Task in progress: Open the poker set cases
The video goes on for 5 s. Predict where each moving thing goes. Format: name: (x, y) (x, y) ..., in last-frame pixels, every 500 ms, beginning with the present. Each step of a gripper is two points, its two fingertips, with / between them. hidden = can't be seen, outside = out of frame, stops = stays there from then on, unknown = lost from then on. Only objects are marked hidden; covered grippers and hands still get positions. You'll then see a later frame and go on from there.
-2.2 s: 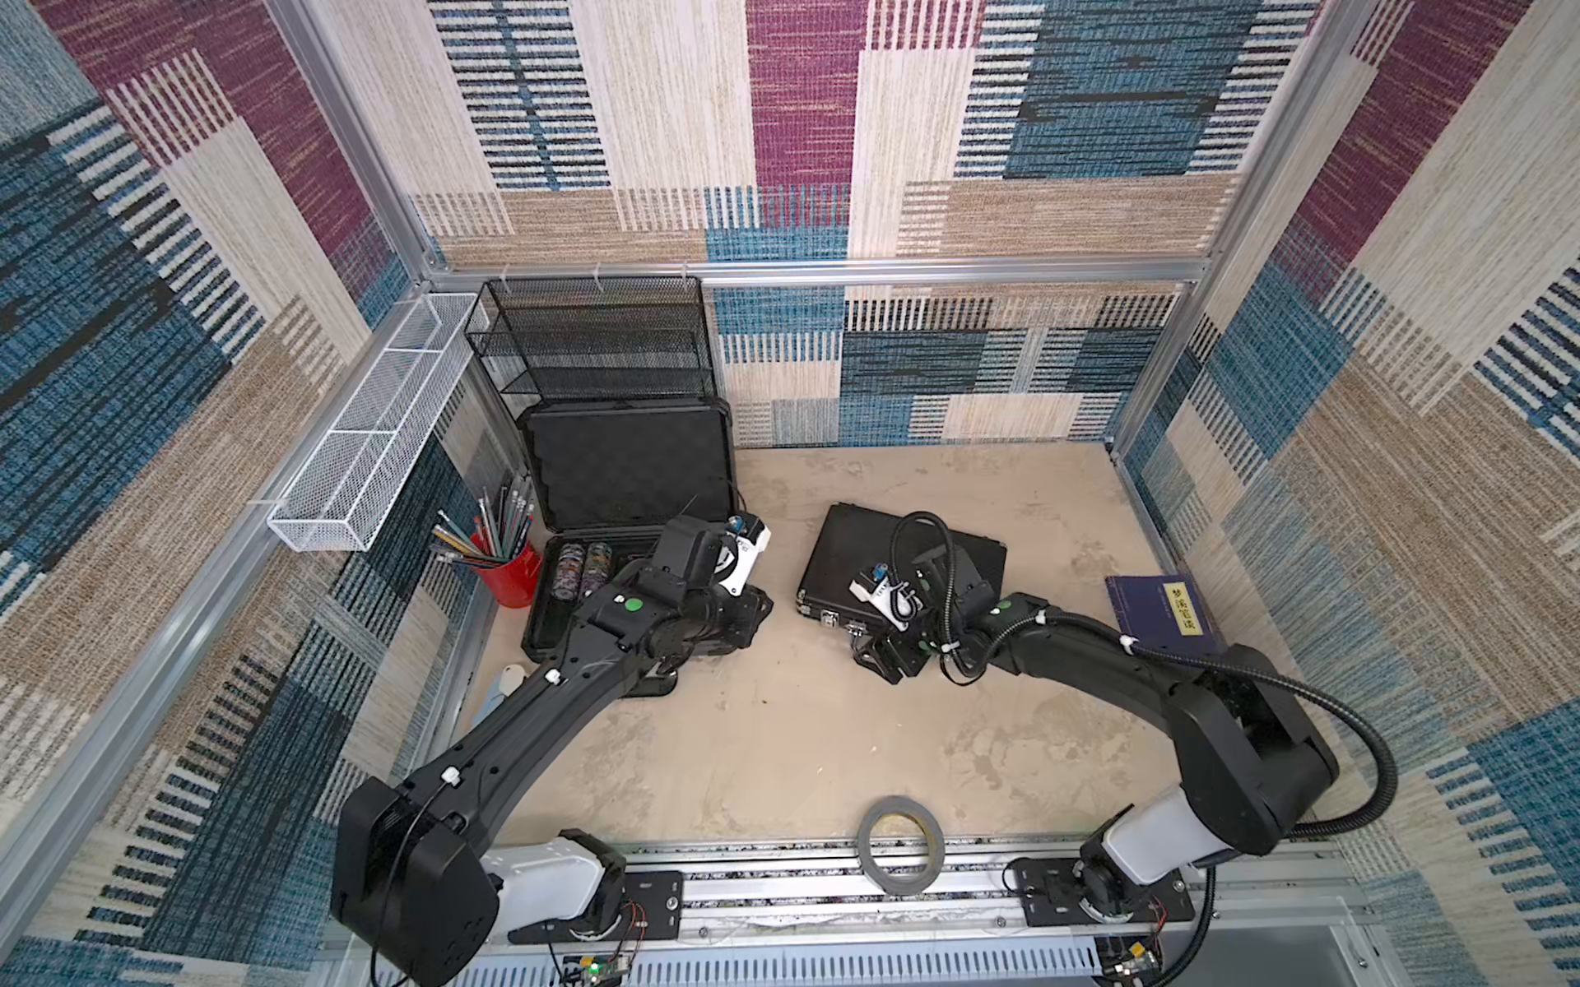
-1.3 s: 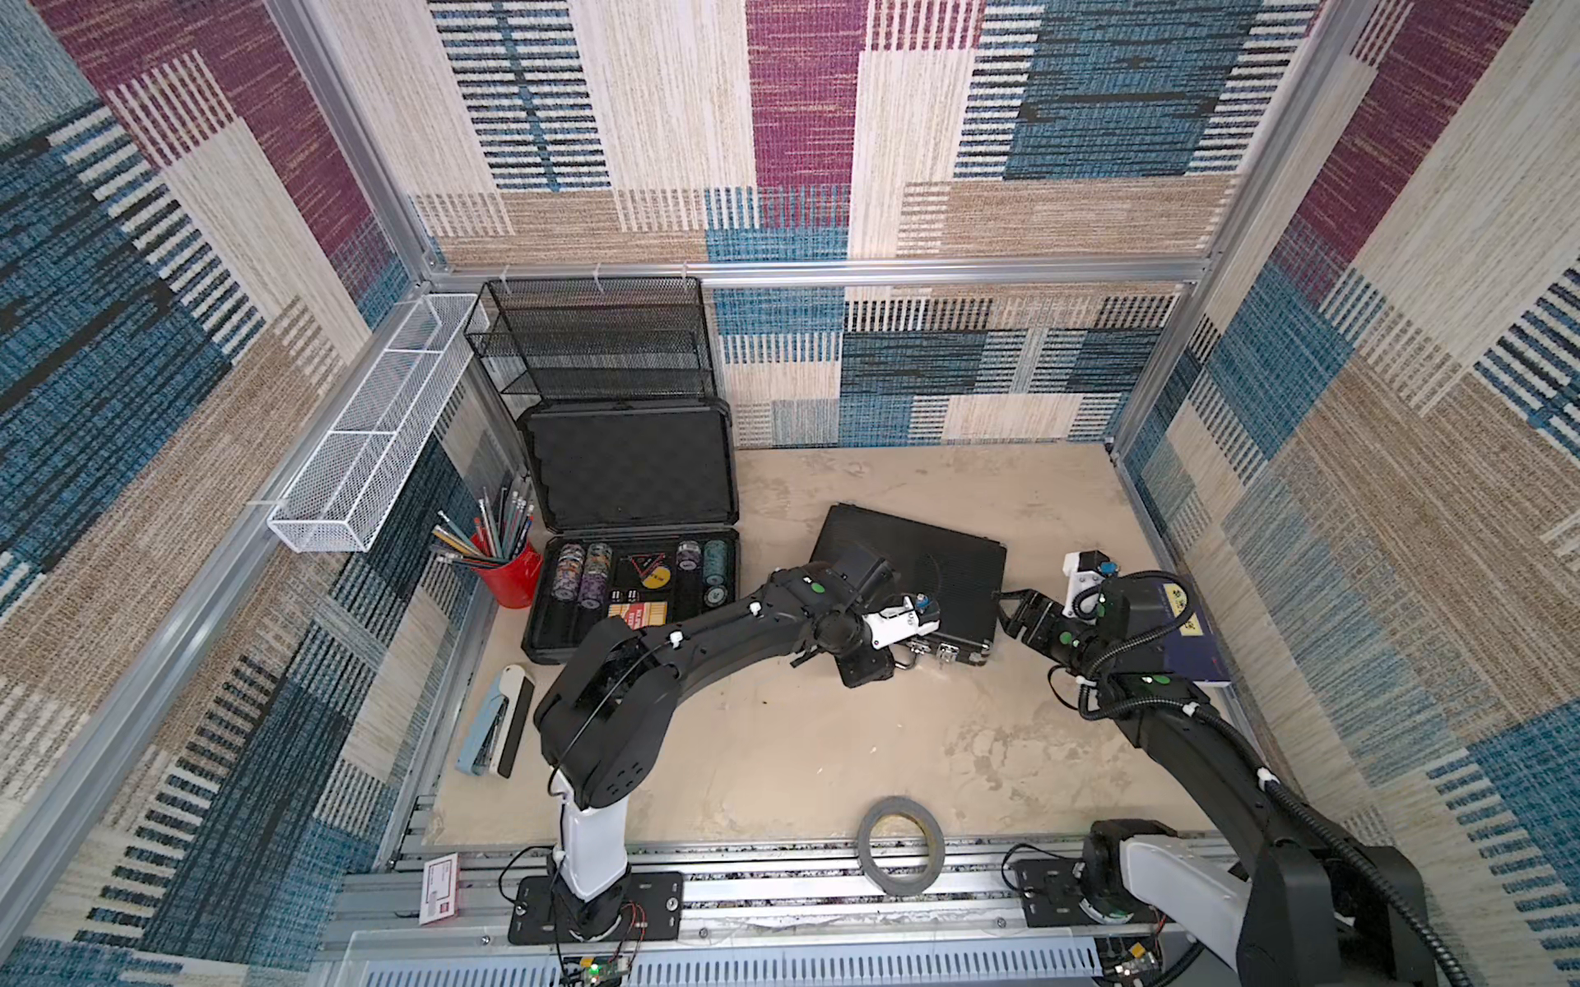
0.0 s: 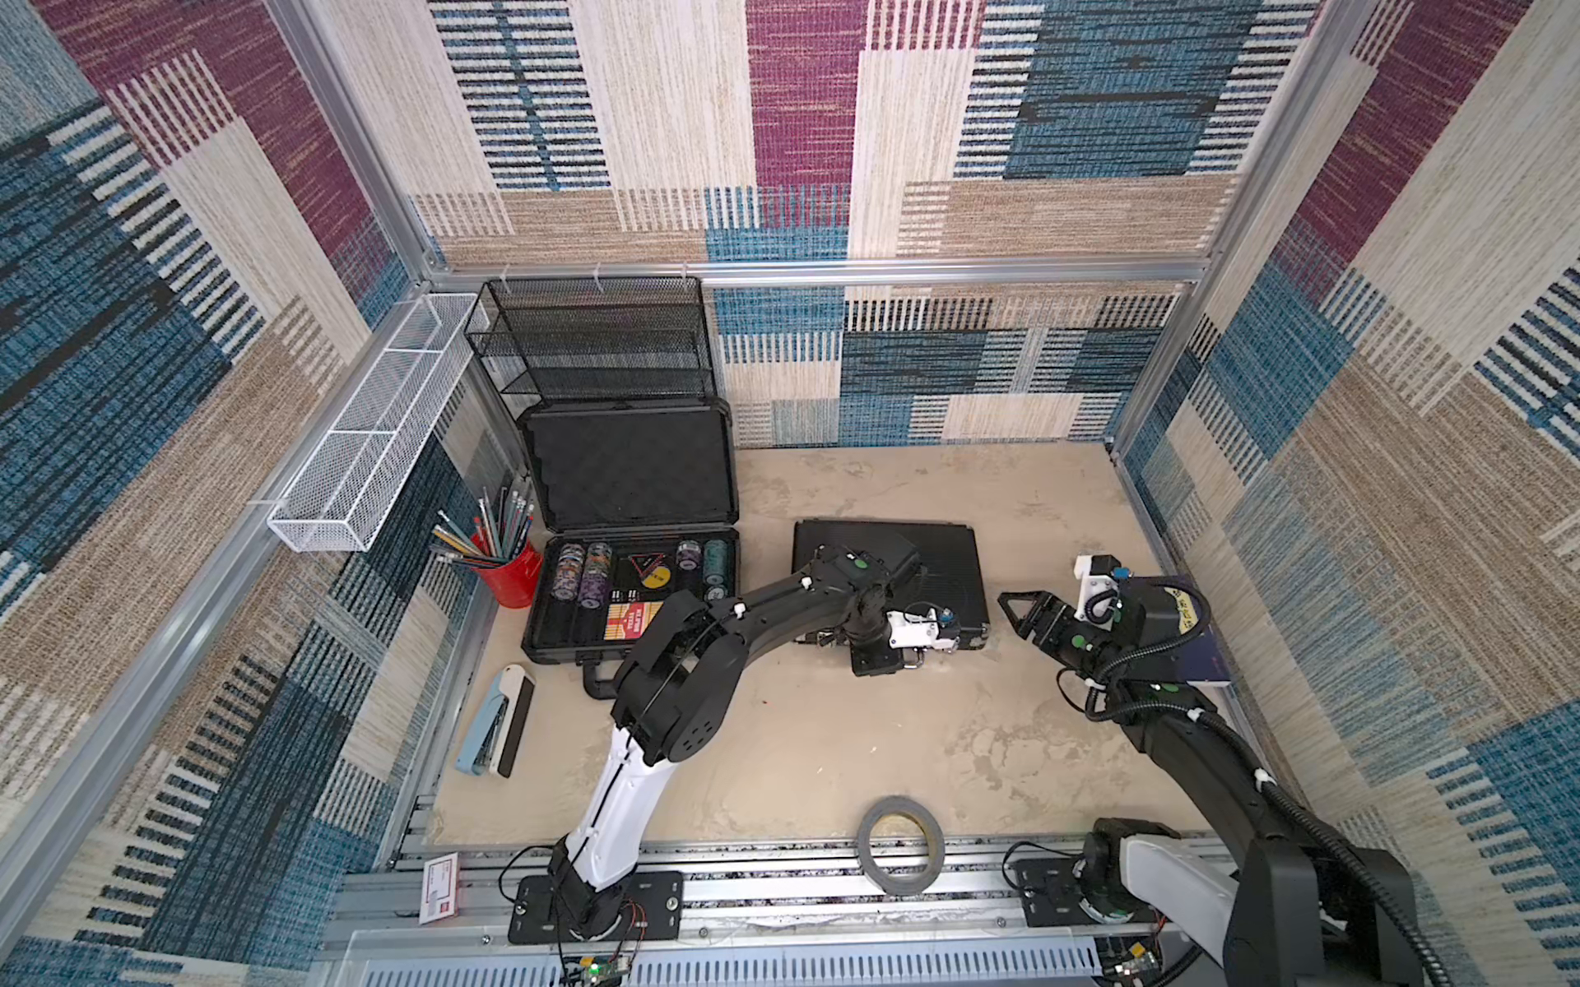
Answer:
black poker case with silver latches: (889, 582) (904, 577) (912, 579) (916, 581) (919, 582) (922, 582) (919, 587) (916, 593) stops
robot's left gripper: (890, 663)/(891, 668) (918, 640)/(920, 645) (931, 636)/(933, 641) (939, 633)/(940, 638) (940, 634)/(942, 639) (944, 636)/(945, 641) (944, 643)/(946, 648) (939, 660)/(941, 665) (933, 676)/(935, 681) (931, 684)/(933, 688) (918, 655)/(926, 674)
robot's right gripper: (1001, 597)/(1027, 615) (989, 632)/(1012, 651) (995, 624)/(1004, 645) (994, 613)/(1001, 636) (987, 609)/(993, 631) (991, 606)/(994, 621) (1001, 591)/(1003, 600) (1004, 601)/(1005, 609) (1004, 633)/(1011, 648) (995, 654)/(1013, 673) (994, 616)/(1018, 625)

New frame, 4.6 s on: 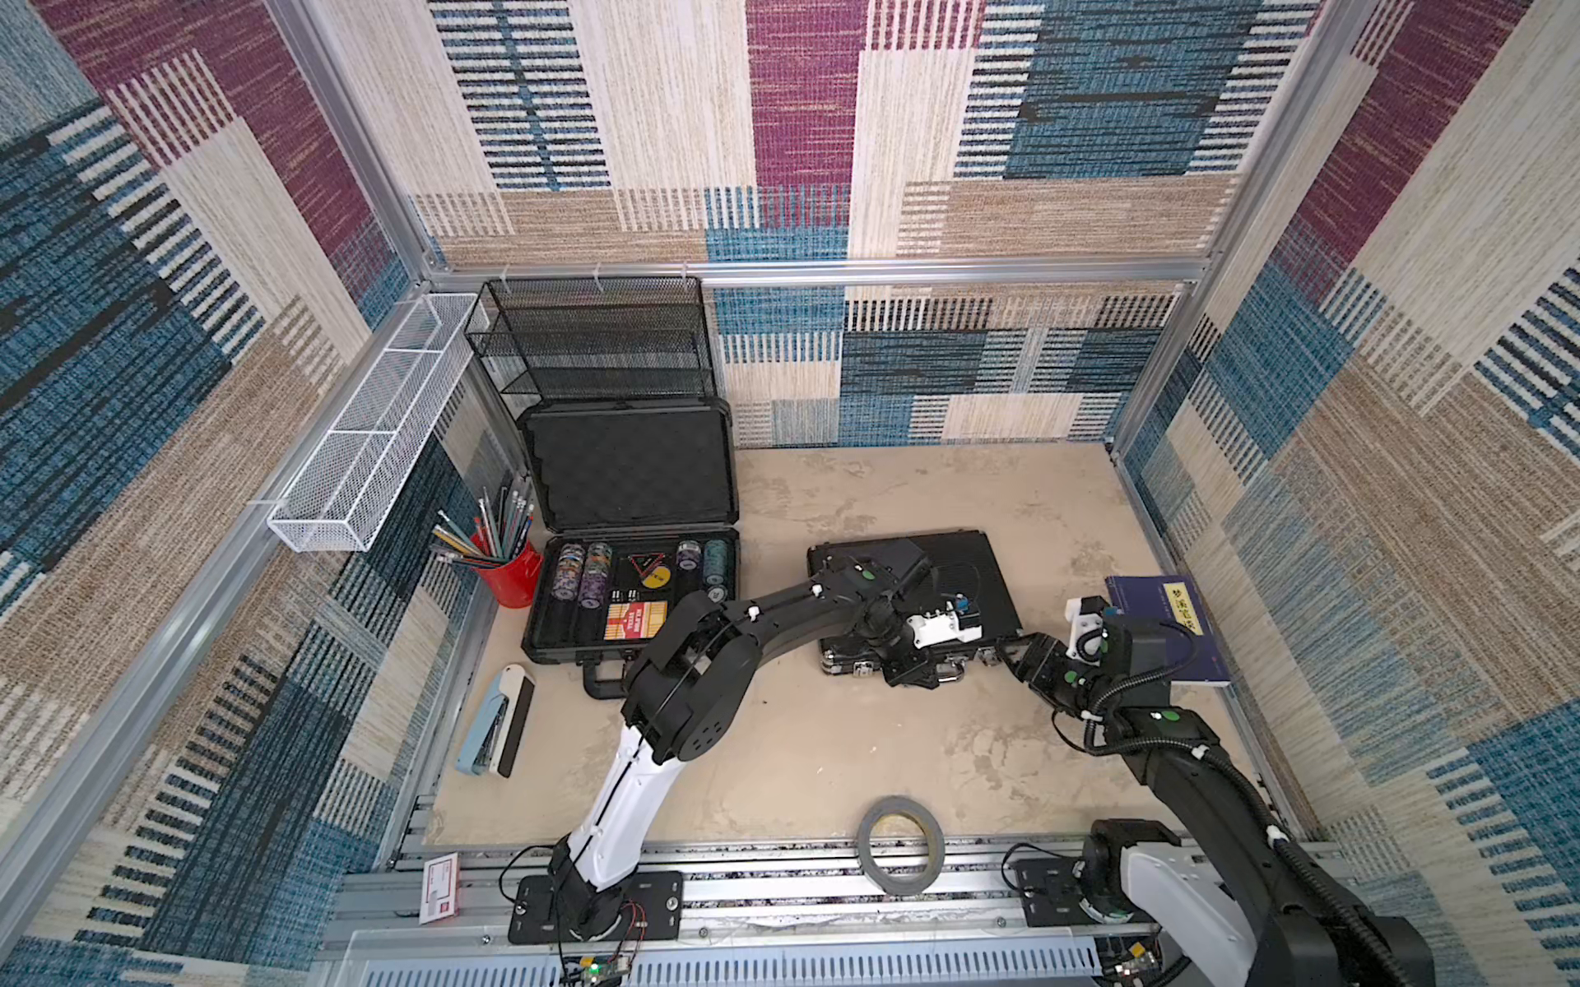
robot's left gripper: (931, 683)/(933, 690) (911, 639)/(920, 658) (817, 602)/(833, 609) (798, 600)/(814, 605) (772, 609)/(787, 611) (766, 616)/(779, 617) stops
robot's right gripper: (997, 646)/(1017, 663) (981, 612)/(1007, 619) (941, 617)/(970, 595) (927, 712)/(942, 677) (914, 706)/(926, 673) (905, 697)/(909, 684) (892, 701)/(894, 695) (914, 710)/(921, 691) (919, 690)/(925, 671) (911, 696)/(917, 678) (889, 681)/(889, 680)

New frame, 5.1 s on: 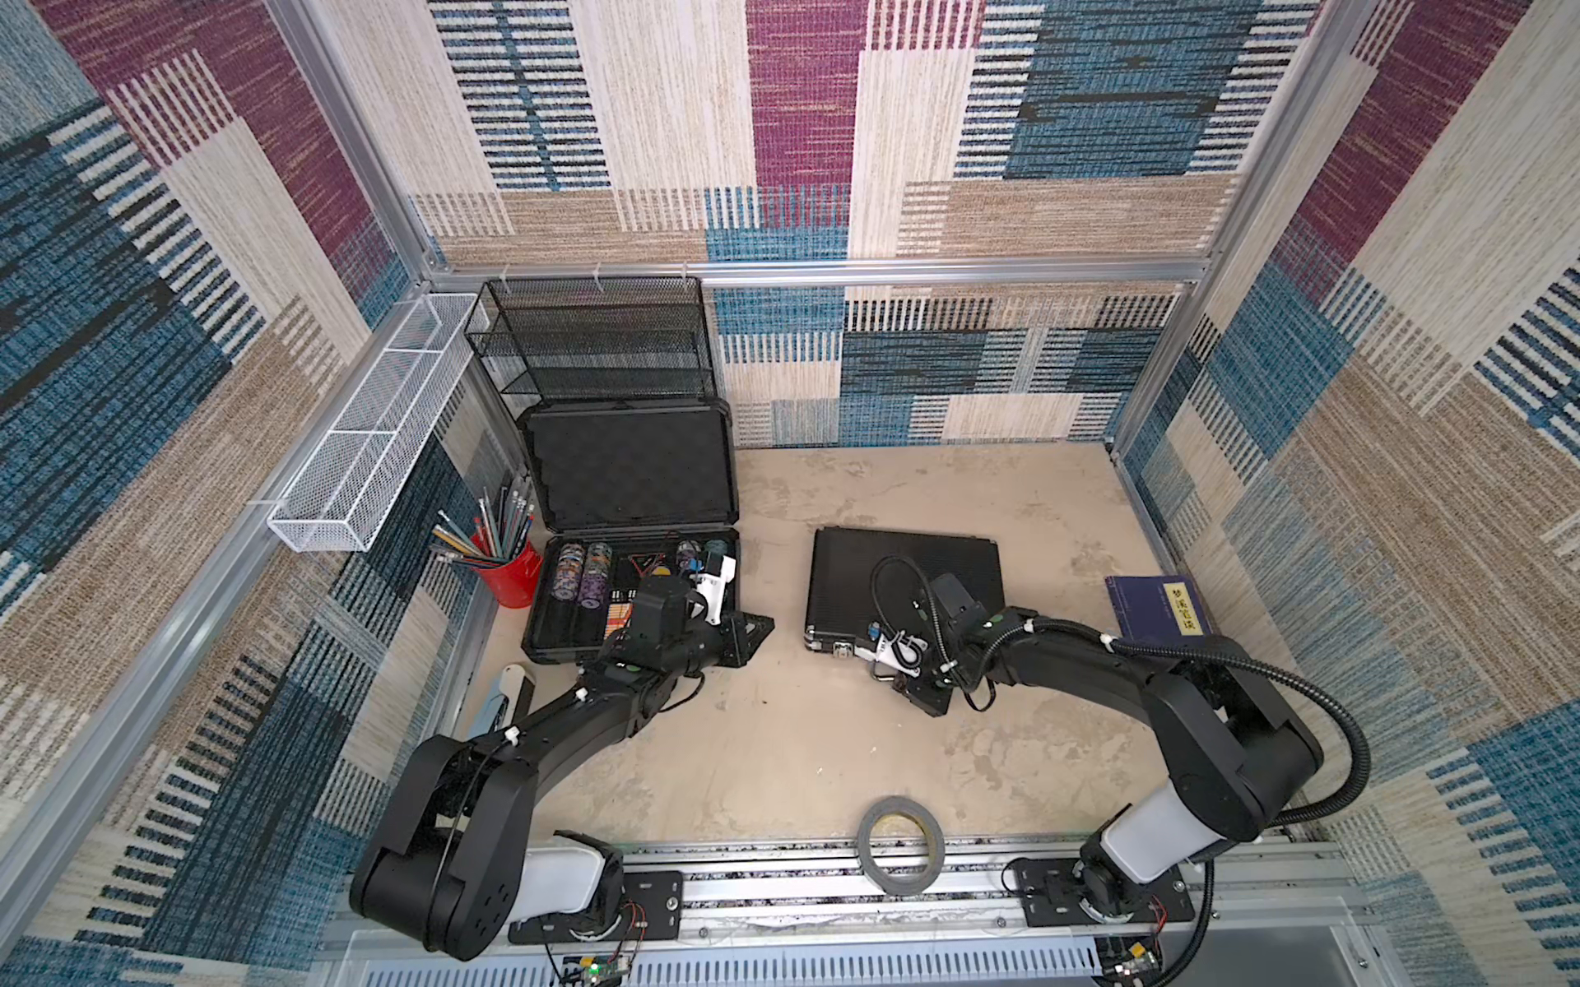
robot's left gripper: (764, 622)/(772, 623) (782, 631)/(791, 631) (815, 631)/(824, 633) (816, 625)/(825, 627) (815, 622)/(825, 624) (814, 623)/(824, 625) (812, 627)/(822, 629) (811, 629)/(820, 631) (824, 662)/(833, 660) (835, 639)/(843, 632) (834, 634)/(845, 623)
robot's right gripper: (895, 689)/(895, 688) (920, 695)/(925, 682) (910, 678)/(930, 662) (927, 696)/(951, 696) (927, 679)/(951, 682) (929, 678)/(943, 680) (928, 674)/(937, 676) (938, 654)/(941, 655) (938, 636)/(941, 637) stops

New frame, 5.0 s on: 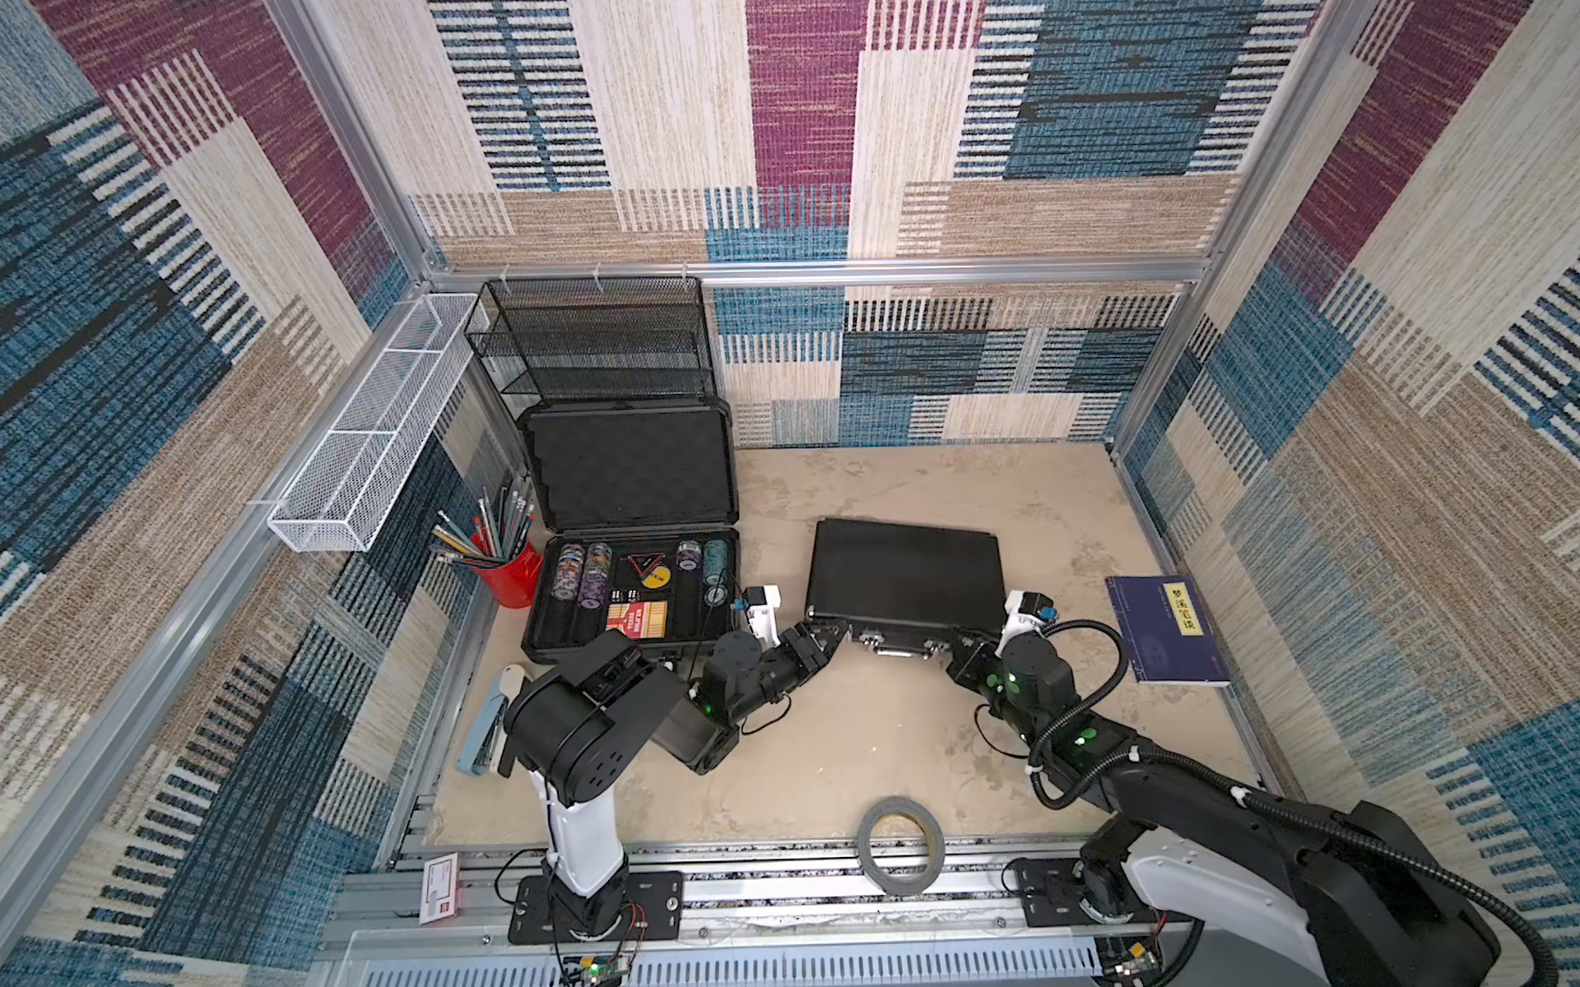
robot's left gripper: (834, 634)/(845, 623) (830, 633)/(841, 623) (820, 636)/(832, 627) (808, 640)/(820, 630) (807, 634)/(818, 626) (804, 636)/(817, 629) (810, 640)/(822, 633) (812, 622)/(826, 619) (839, 578)/(859, 582) (850, 556)/(868, 562) (839, 555)/(856, 561)
robot's right gripper: (950, 633)/(952, 634) (950, 641)/(953, 643) (925, 676)/(944, 682) (918, 658)/(937, 665) (922, 643)/(936, 650) (931, 639)/(931, 640) (931, 637)/(947, 641) (924, 625)/(939, 629) (924, 617)/(929, 618) (911, 619)/(930, 622) (874, 610)/(896, 601)

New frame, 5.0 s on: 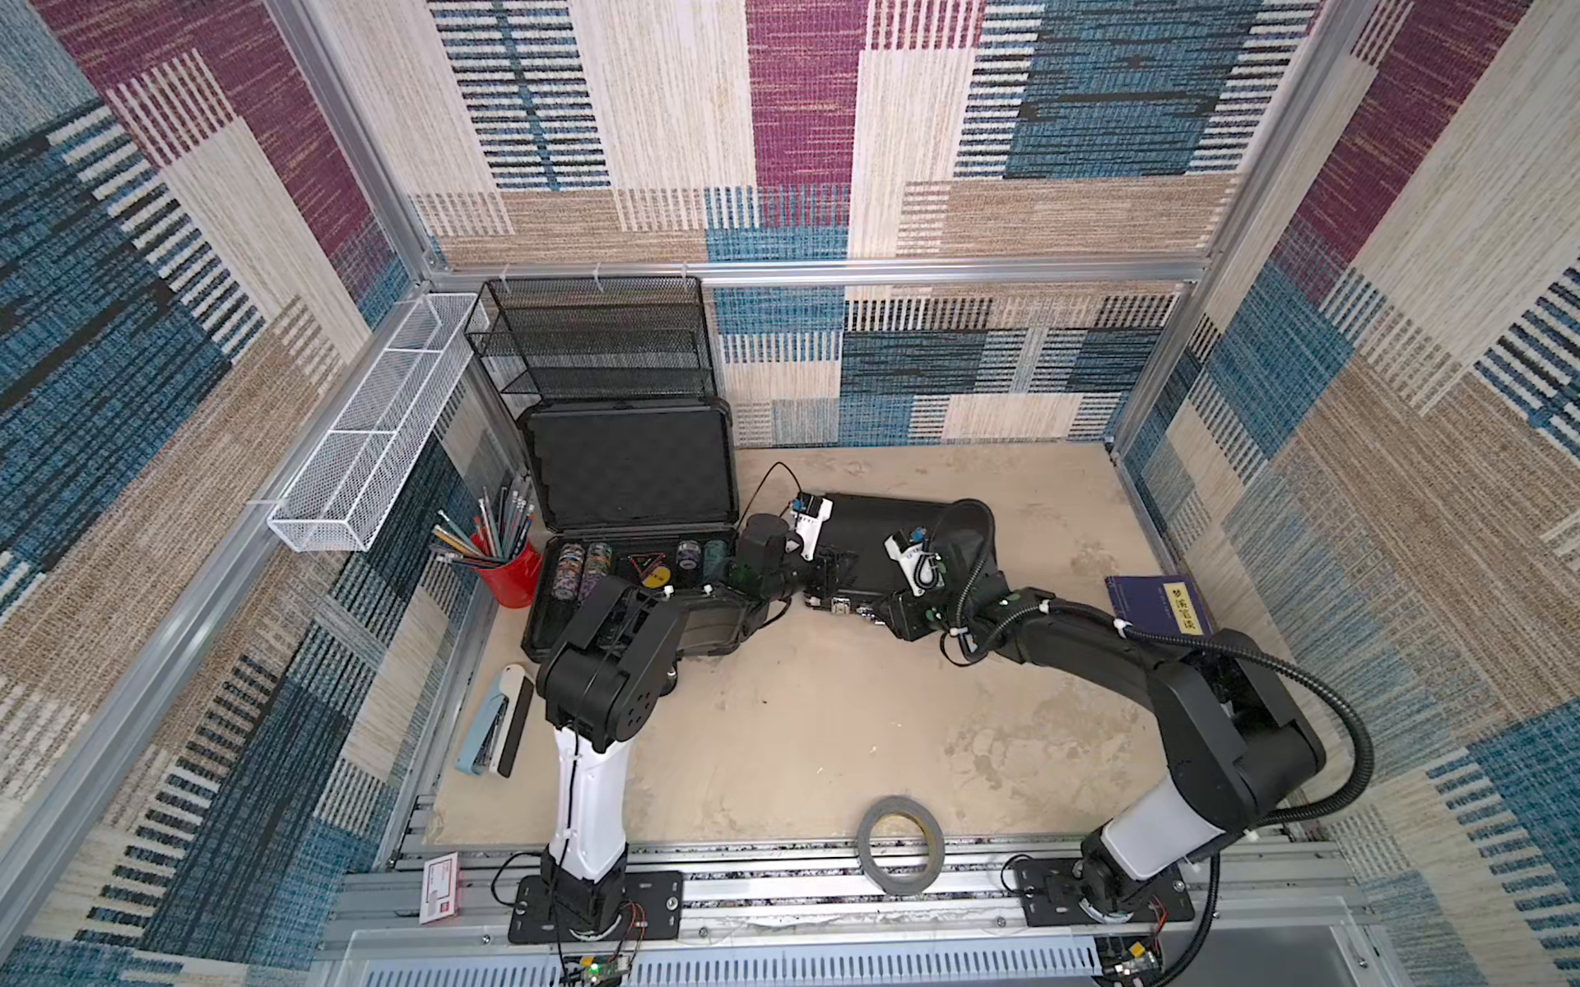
robot's left gripper: (839, 555)/(856, 561) (836, 550)/(852, 556) (839, 550)/(854, 555) (835, 550)/(850, 555) (824, 551)/(839, 555) (822, 540)/(837, 544) (860, 540)/(875, 545) (868, 545)/(883, 550) (874, 540)/(888, 545) (877, 537)/(891, 542) (856, 521)/(871, 526)
robot's right gripper: (874, 610)/(896, 601) (891, 648)/(912, 626) (896, 643)/(915, 614) (879, 627)/(896, 600) (864, 646)/(874, 622) (897, 634)/(919, 620) (920, 608)/(948, 614) (916, 591)/(943, 600) (910, 582)/(933, 588) (898, 594)/(910, 596) (914, 562)/(934, 563)

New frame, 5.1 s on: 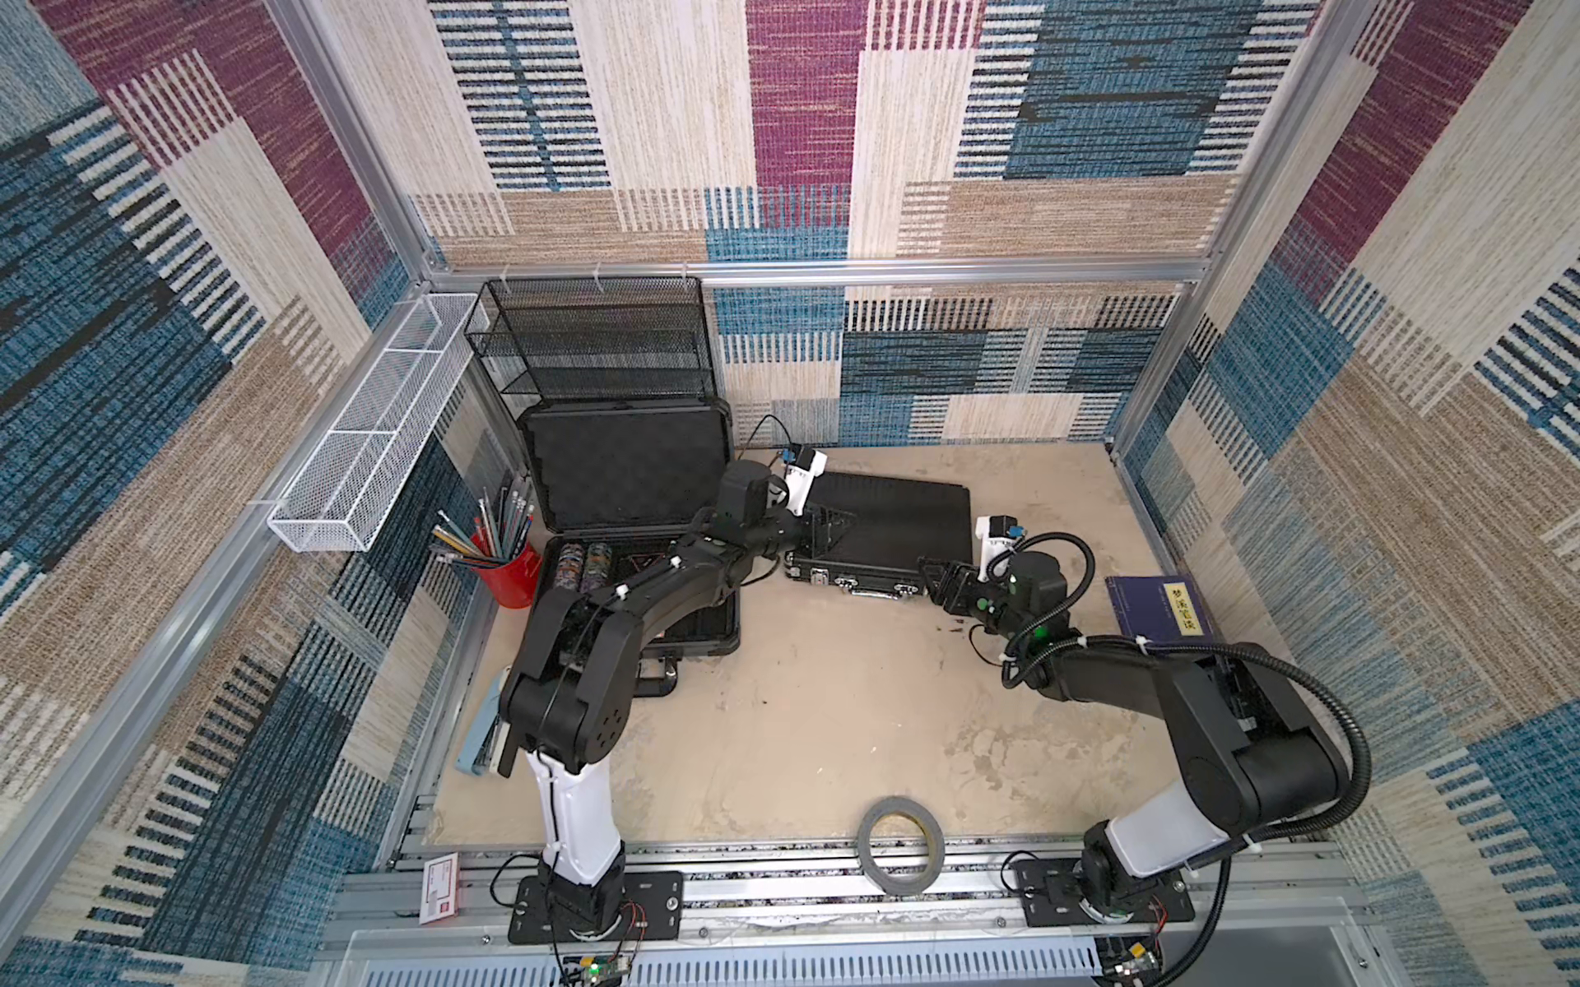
robot's left gripper: (843, 516)/(858, 521) (789, 565)/(806, 568) (781, 559)/(799, 562) (779, 567)/(797, 569) (785, 580)/(800, 576) (787, 579)/(805, 571) (797, 574)/(815, 564) (800, 576)/(817, 564) (808, 572)/(818, 564) (810, 565)/(815, 560) (814, 543)/(818, 540)
robot's right gripper: (918, 563)/(941, 567) (922, 588)/(950, 601) (918, 588)/(939, 600) (923, 580)/(928, 584) (916, 595)/(934, 607) (911, 583)/(924, 596) (914, 588)/(921, 598) (915, 592)/(919, 601) (913, 595)/(915, 602) (913, 603)/(915, 608) (916, 607)/(921, 618)

